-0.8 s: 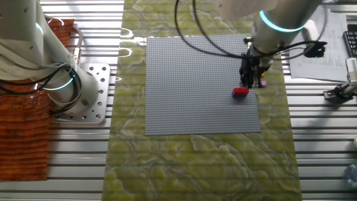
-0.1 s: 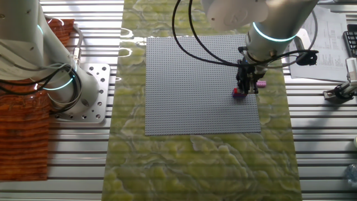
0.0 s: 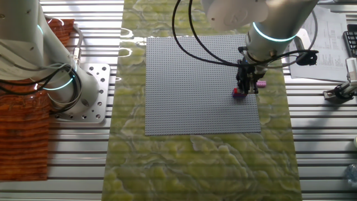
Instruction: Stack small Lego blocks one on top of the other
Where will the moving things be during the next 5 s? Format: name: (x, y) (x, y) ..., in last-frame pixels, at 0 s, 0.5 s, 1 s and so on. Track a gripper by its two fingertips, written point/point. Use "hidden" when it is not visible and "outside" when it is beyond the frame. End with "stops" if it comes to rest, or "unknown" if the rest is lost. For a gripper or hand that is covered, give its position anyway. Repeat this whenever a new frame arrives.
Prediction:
gripper: (240, 90)/(240, 90) (238, 89)/(238, 89) (239, 89)/(239, 89) (240, 90)/(240, 90) (238, 89)/(238, 89) (235, 87)/(235, 87) (236, 90)/(236, 90) (237, 91)/(237, 91) (238, 91)/(238, 91) (243, 86)/(243, 86) (250, 87)/(250, 87)

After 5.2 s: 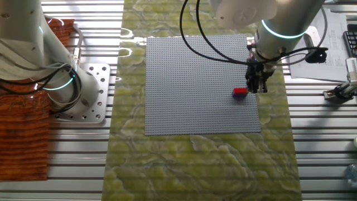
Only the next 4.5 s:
gripper: (249, 89)/(249, 89) (249, 89)/(249, 89) (249, 89)/(249, 89) (249, 89)/(249, 89) (246, 84)/(246, 84) (244, 83)/(244, 83) (237, 83)/(237, 83) (227, 86)/(227, 86) (225, 85)/(225, 85) (225, 88)/(225, 88)

